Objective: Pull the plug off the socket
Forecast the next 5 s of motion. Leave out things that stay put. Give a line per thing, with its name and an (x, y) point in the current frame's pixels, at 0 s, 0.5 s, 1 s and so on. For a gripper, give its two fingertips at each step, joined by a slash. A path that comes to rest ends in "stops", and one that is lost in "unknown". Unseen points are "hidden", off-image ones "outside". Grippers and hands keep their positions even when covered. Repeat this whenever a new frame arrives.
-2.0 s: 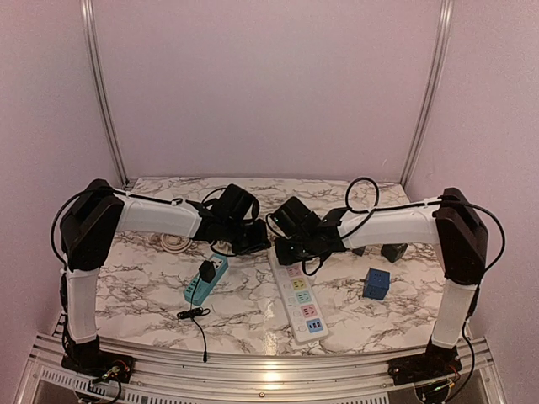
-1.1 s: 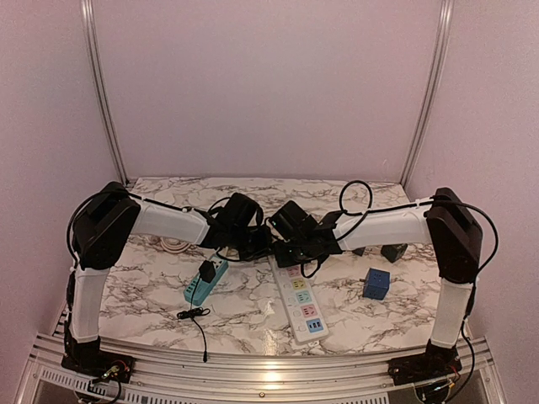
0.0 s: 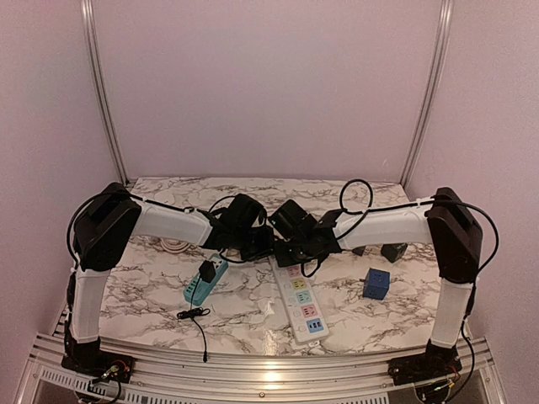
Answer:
teal power strip: (205, 279) (205, 279) (205, 279) (205, 279) (205, 279) (205, 279) (205, 279) (205, 279) (205, 279) (210, 281) (217, 283)
black adapter with thin cable: (207, 271) (207, 271) (207, 271) (207, 271) (207, 271) (207, 271) (207, 271) (207, 271) (207, 271) (213, 272) (220, 273)
robot's left gripper: (275, 253)/(275, 253) (276, 254)/(276, 254) (276, 253)/(276, 253) (269, 248)/(270, 248) (256, 246)/(256, 246) (246, 245)/(246, 245) (236, 247)/(236, 247) (209, 241)/(209, 241) (181, 266)/(181, 266) (192, 283)/(192, 283) (208, 278)/(208, 278)
robot's right gripper: (282, 255)/(290, 253) (285, 231)/(293, 230) (315, 216)/(323, 217) (319, 220)/(325, 222) (320, 216)/(325, 219) (323, 214)/(329, 218) (326, 217)/(338, 223) (332, 215)/(348, 221) (315, 211)/(332, 213) (305, 214)/(323, 215) (301, 217)/(319, 218)

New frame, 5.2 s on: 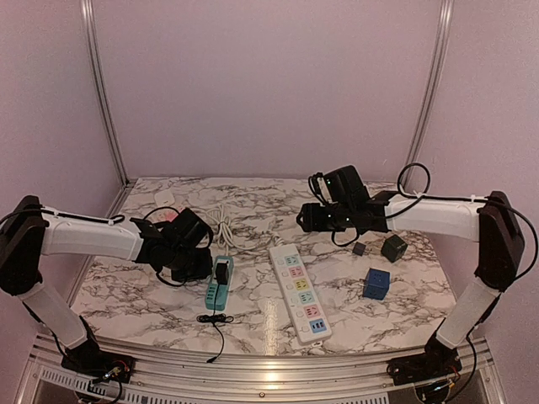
black adapter with thin cable: (222, 274) (222, 274) (222, 274) (221, 274) (221, 273) (224, 273) (227, 274) (231, 267) (235, 252) (201, 250) (156, 256)
robot's left gripper: (207, 273)/(208, 273) (207, 255)/(224, 252) (212, 264)/(227, 264) (218, 270)/(227, 271) (216, 268)/(225, 269) (221, 269)/(230, 270) (224, 270)/(233, 270) (225, 270)/(234, 271) (236, 254)/(245, 255) (208, 243)/(217, 242) (142, 248)/(150, 244)
robot's right gripper: (297, 219)/(315, 220) (295, 223)/(313, 223) (293, 222)/(310, 222) (290, 225)/(308, 225) (267, 242)/(285, 243) (240, 261)/(246, 263) (230, 257)/(234, 258) (230, 263)/(231, 264) (234, 264)/(234, 264) (235, 262)/(236, 262) (230, 241)/(233, 242)

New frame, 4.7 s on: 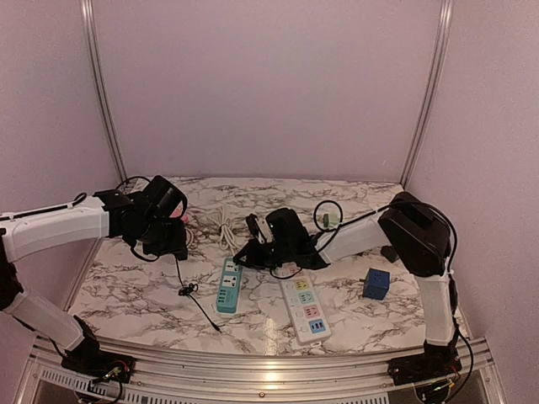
black adapter with thin cable: (179, 250) (140, 260) (130, 264) (133, 268) stops
round pale pink socket: (172, 214) (172, 214) (172, 214) (172, 214) (172, 214) (172, 214) (172, 214) (172, 214) (174, 216) (187, 227) (196, 236)
bright pink plug: (177, 218) (177, 218) (177, 218) (177, 218) (177, 218) (177, 218) (177, 218) (177, 218) (179, 220) (193, 231) (202, 239)
robot's left gripper: (176, 247)/(185, 245) (125, 253)/(132, 248) (126, 259)/(131, 253) (129, 265)/(134, 257) (115, 276)/(130, 257) (109, 236)/(133, 216) (136, 207)/(161, 194) (151, 201)/(175, 192) (161, 213)/(185, 204) (176, 225)/(201, 214) (178, 246)/(201, 229)
robot's right gripper: (234, 259)/(236, 260) (232, 231)/(235, 232) (245, 223)/(249, 224) (250, 225)/(254, 225) (252, 226)/(256, 226) (252, 225)/(263, 225) (262, 219)/(277, 219) (271, 219)/(287, 218) (279, 222)/(295, 222) (282, 227)/(298, 227) (269, 230)/(285, 231)

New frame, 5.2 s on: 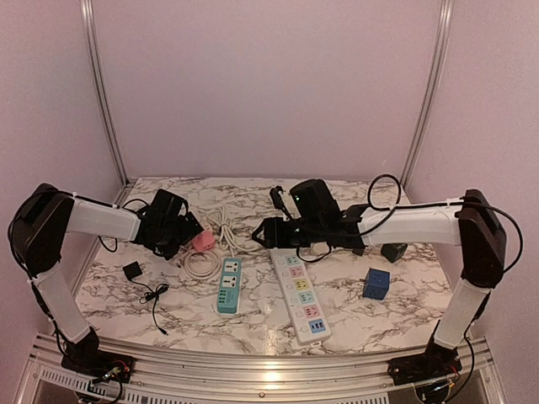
teal power strip: (229, 285) (239, 285) (241, 284) (241, 284) (241, 284) (241, 284) (246, 283) (261, 279) stops
round pale pink socket: (197, 237) (202, 235) (203, 234) (203, 233) (203, 233) (203, 233) (202, 235) (199, 241) (197, 246) (195, 251) (194, 254)
bright pink plug: (203, 241) hidden hidden (210, 238) (210, 238) (210, 238) (211, 239) (213, 241) (212, 245) (211, 248) (211, 250)
white square plug: hidden hidden hidden (195, 216) (195, 216) (195, 216) (192, 220) (185, 229) (181, 237) (178, 243) (176, 247)
robot's left gripper: (178, 248)/(200, 228) (209, 250)/(231, 230) (190, 228)/(213, 209) (172, 217)/(195, 202) (183, 209)/(203, 203) (188, 209)/(200, 206) (190, 212)/(197, 211) (184, 223)/(189, 221) (174, 241)/(179, 238) (174, 243)/(179, 240) (176, 245)/(181, 242)
robot's right gripper: (252, 237)/(268, 237) (249, 234)/(263, 237) (225, 233)/(238, 238) (212, 241)/(225, 250) (212, 244)/(224, 254) (211, 243)/(223, 253) (211, 243)/(223, 252) (215, 241)/(227, 250) (216, 241)/(229, 249) (212, 247)/(223, 253) (209, 252)/(218, 257)

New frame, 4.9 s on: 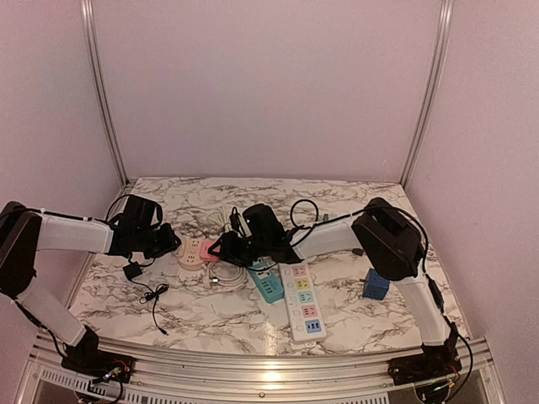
robot's right gripper: (209, 252)/(219, 257) (209, 251)/(215, 255) (205, 247)/(211, 251) (206, 249)/(209, 251) (206, 250)/(209, 251) (206, 250)/(209, 251) (207, 248)/(210, 251) (207, 247)/(209, 250) (208, 246)/(210, 249) (209, 243)/(211, 246) (209, 241)/(211, 243)

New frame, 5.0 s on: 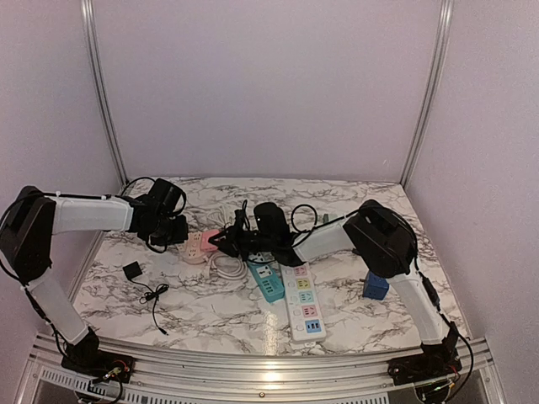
bright pink plug: (211, 241) (211, 240) (209, 234) (205, 231) (213, 238) (245, 266) (251, 300) (251, 303) stops
robot's right gripper: (209, 241)/(211, 243) (210, 241)/(212, 244) (210, 236)/(211, 239) (201, 234)/(203, 237) (213, 237)/(215, 238) (246, 269)/(250, 267) (256, 300)/(260, 297) (251, 307)/(262, 298) (236, 310)/(250, 298) (215, 260)/(225, 256) (205, 248)/(208, 248)

